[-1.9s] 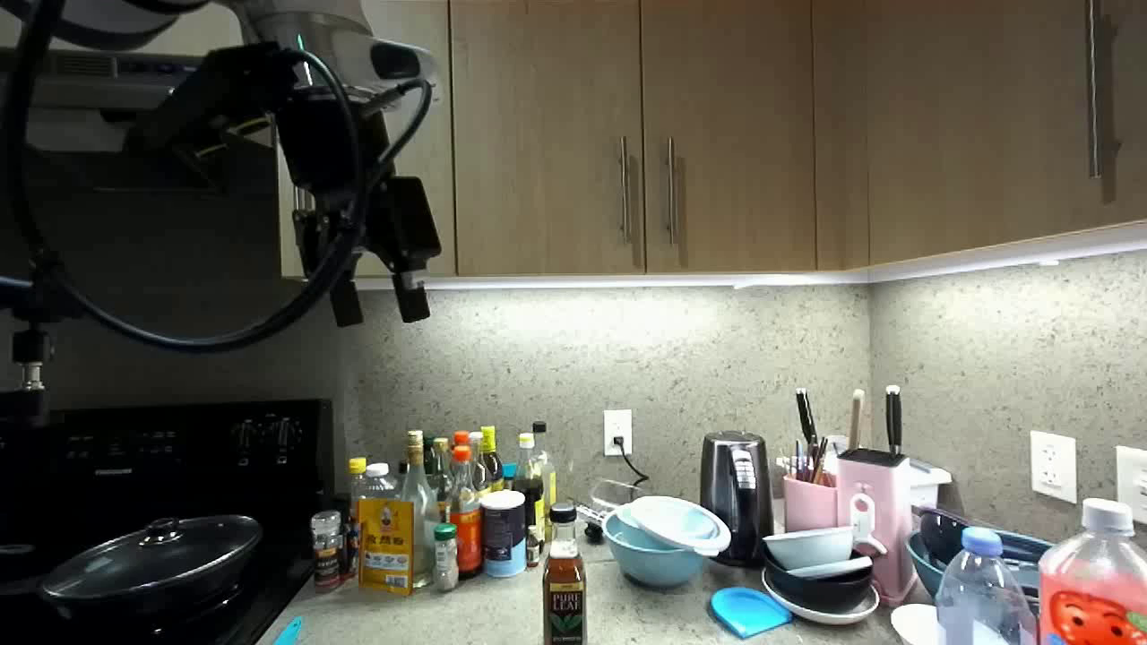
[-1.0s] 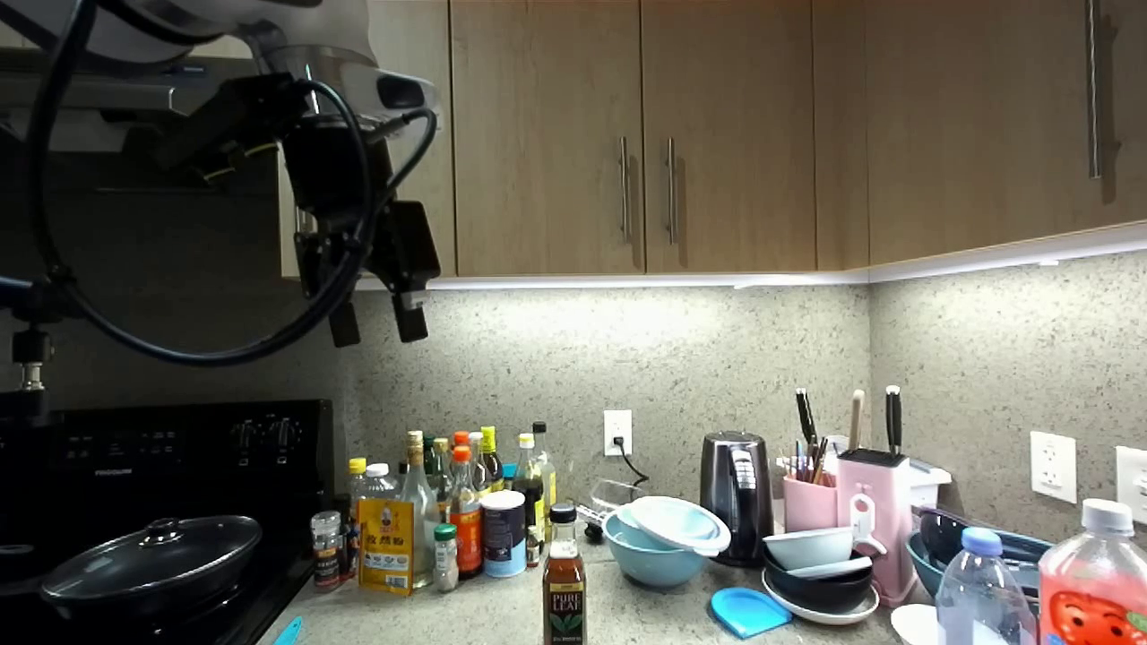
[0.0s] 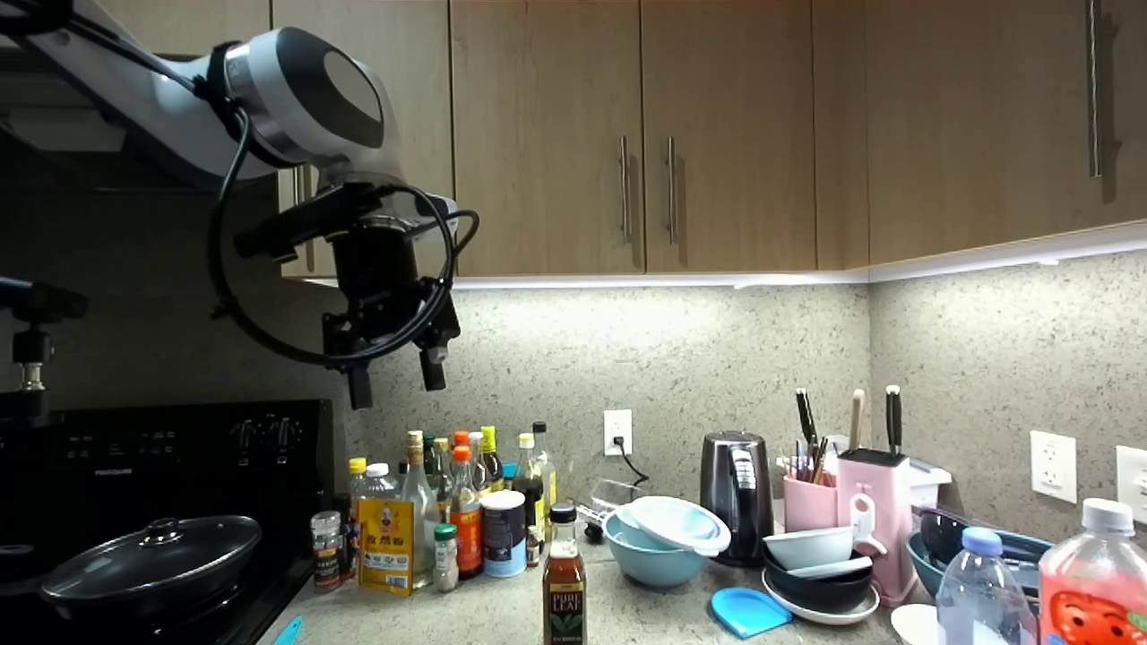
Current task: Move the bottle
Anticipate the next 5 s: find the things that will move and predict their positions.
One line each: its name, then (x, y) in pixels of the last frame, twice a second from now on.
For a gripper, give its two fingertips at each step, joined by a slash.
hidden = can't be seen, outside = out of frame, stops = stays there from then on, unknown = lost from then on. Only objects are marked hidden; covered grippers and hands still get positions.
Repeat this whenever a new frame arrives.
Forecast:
gripper: (435, 390)/(368, 409) (442, 395)/(376, 411) (461, 433)/(399, 442) (475, 451)/(412, 458) (478, 452)/(416, 458) (502, 466)/(444, 469) (531, 490)/(475, 492) (534, 493)/(478, 494) (559, 496)/(506, 497) (593, 492)/(541, 492) (597, 517)/(545, 516)

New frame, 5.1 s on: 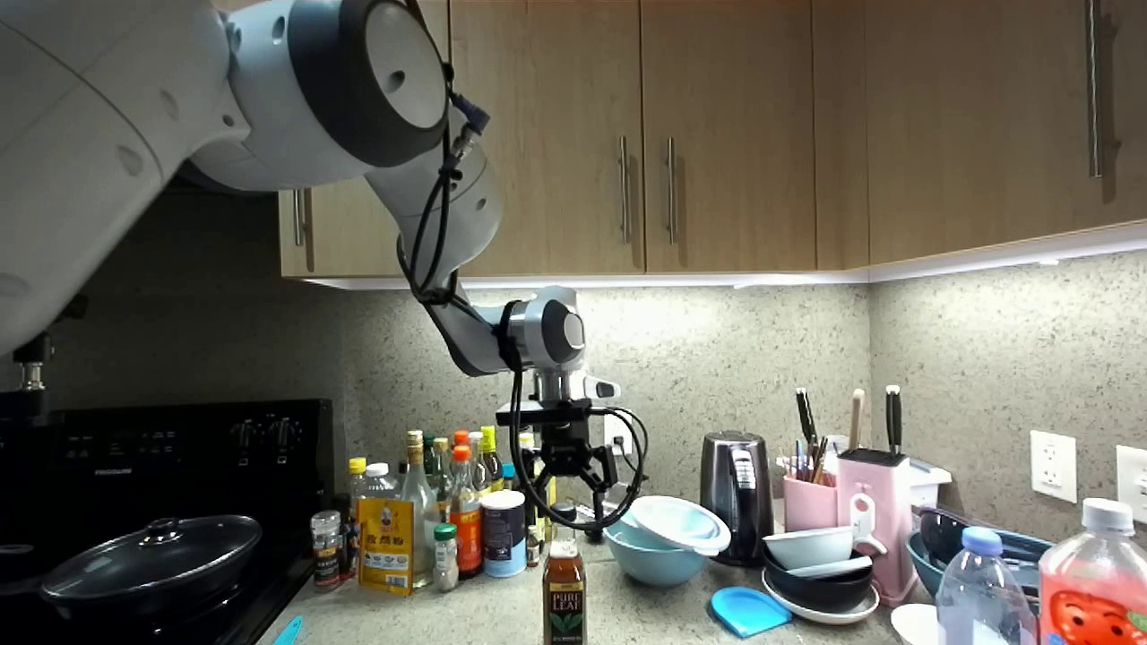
Pure Leaf tea bottle: (565, 586) (565, 586) (565, 586) (565, 586) (567, 585) (556, 581) (530, 566) (517, 581) (496, 580) (481, 584) (472, 578)
gripper: (597, 519)/(545, 518) (596, 522)/(544, 521) (597, 525)/(545, 524) (595, 526)/(548, 525) (583, 531)/(558, 531) (572, 527)/(547, 527) (545, 512)/(520, 511) (534, 525)/(507, 524) (514, 527)/(487, 527) (497, 533)/(470, 533) (487, 536)/(460, 537)

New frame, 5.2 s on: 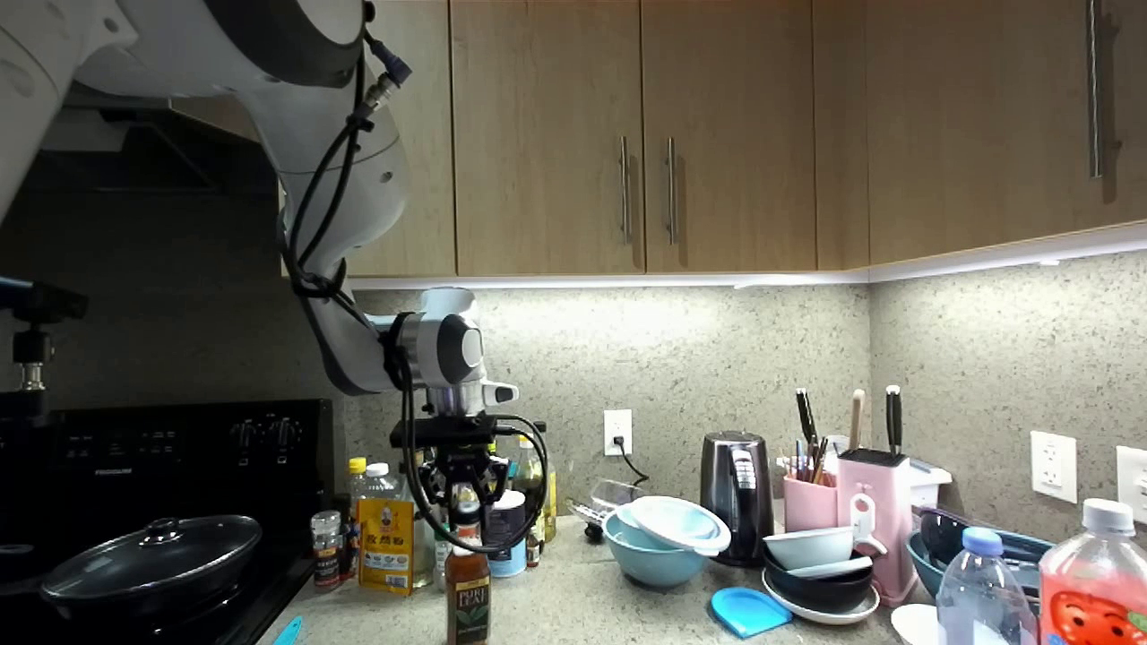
Pure Leaf tea bottle: (468, 575) (451, 554) (437, 554) (428, 566) (419, 575) (401, 584) (411, 587) (427, 588) (443, 589) stops
gripper: (483, 529)/(456, 530) (465, 505)/(438, 507) (451, 497)/(422, 501) (439, 506)/(409, 512) (431, 513)/(401, 521) (417, 531)/(387, 535) (414, 541)/(385, 544) (435, 547)/(406, 549) (458, 539)/(430, 541) (474, 525)/(432, 528) (480, 517)/(426, 522)

